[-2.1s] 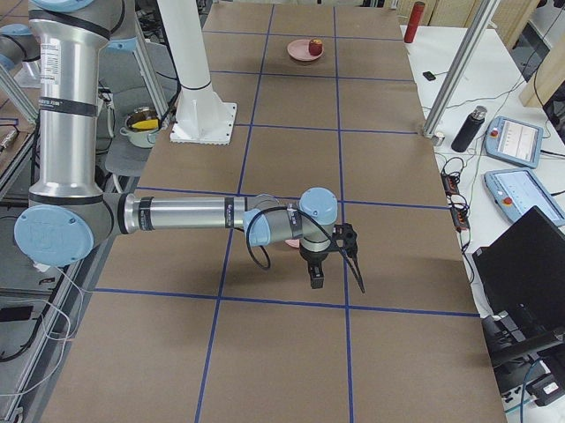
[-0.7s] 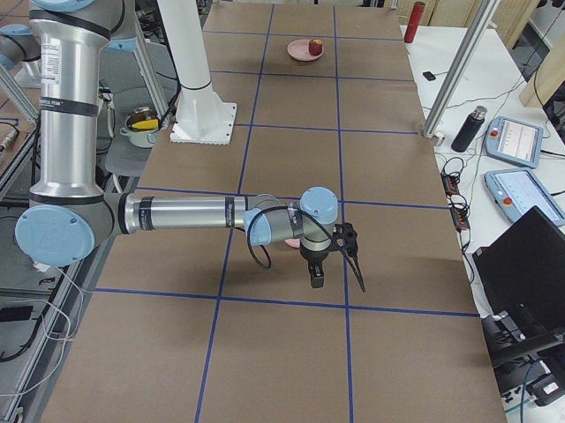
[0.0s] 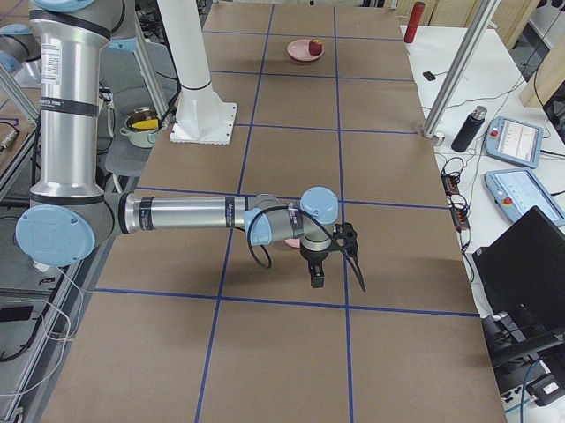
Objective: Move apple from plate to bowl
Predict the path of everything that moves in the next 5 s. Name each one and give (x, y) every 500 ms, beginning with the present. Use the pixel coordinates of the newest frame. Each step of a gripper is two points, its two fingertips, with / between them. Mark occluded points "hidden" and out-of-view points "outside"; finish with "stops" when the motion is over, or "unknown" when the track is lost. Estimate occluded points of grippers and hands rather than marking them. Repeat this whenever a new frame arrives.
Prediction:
pink bowl: (298, 235) (298, 235) (298, 235) (298, 235) (298, 235) (303, 224) (308, 210) (317, 182) (324, 148) (324, 130) (323, 119)
robot's right gripper: (310, 255)/(315, 283) (309, 253)/(315, 280) (308, 236)/(314, 261) (302, 236)/(305, 260) (297, 238)/(301, 260) (299, 241)/(300, 246) (301, 230)/(301, 231) (316, 191)/(316, 192) (323, 141)/(323, 141) (322, 124)/(322, 125) (317, 128)/(317, 129)

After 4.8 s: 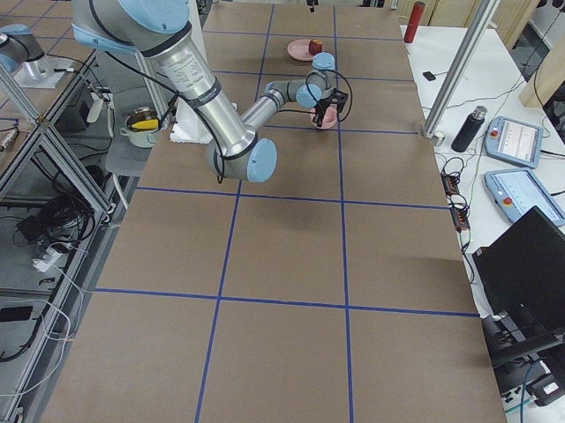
red apple: (315, 48) (315, 48) (315, 48) (315, 48) (315, 48) (315, 48) (316, 48) (318, 48) (320, 48) (320, 75) (323, 100)
robot's left gripper: (315, 5)/(311, 12) (315, 5)/(311, 12) (319, 12)/(317, 18) (322, 28)/(320, 35) (317, 36)/(315, 43) (315, 39)/(313, 47) (314, 42)/(311, 50) (312, 44)/(310, 49) (316, 40)/(316, 44) (314, 70)/(317, 76) (322, 103)/(326, 111)
robot's right gripper: (319, 126)/(319, 127) (316, 130)/(315, 131) (320, 120)/(314, 134) (318, 145)/(313, 164) (306, 179)/(305, 199) (306, 189)/(305, 209) (307, 189)/(306, 210) (307, 190)/(306, 210) (309, 190)/(308, 212) (311, 198)/(312, 221) (309, 225)/(312, 251)

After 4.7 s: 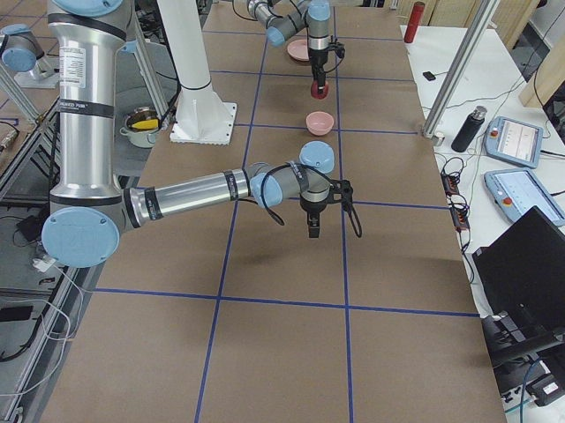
red apple: (320, 90) (325, 106) (327, 117) (325, 119) (323, 120) stops
robot's left gripper: (315, 84)/(319, 91) (324, 109)/(328, 118) (324, 112)/(327, 121) (320, 113)/(324, 122) (318, 113)/(323, 122) (316, 108)/(321, 117) (309, 73)/(311, 81) (314, 25)/(310, 33) (322, 3)/(317, 11) outside/(318, 3) outside/(317, 3)
robot's right gripper: (311, 209)/(313, 234) (309, 229)/(312, 255) (310, 230)/(313, 256) (310, 230)/(313, 256) (310, 232)/(313, 258) (309, 228)/(312, 255) (315, 234)/(317, 261) (326, 233)/(327, 262) (322, 237)/(322, 266) (319, 238)/(319, 267) (317, 241)/(320, 270)

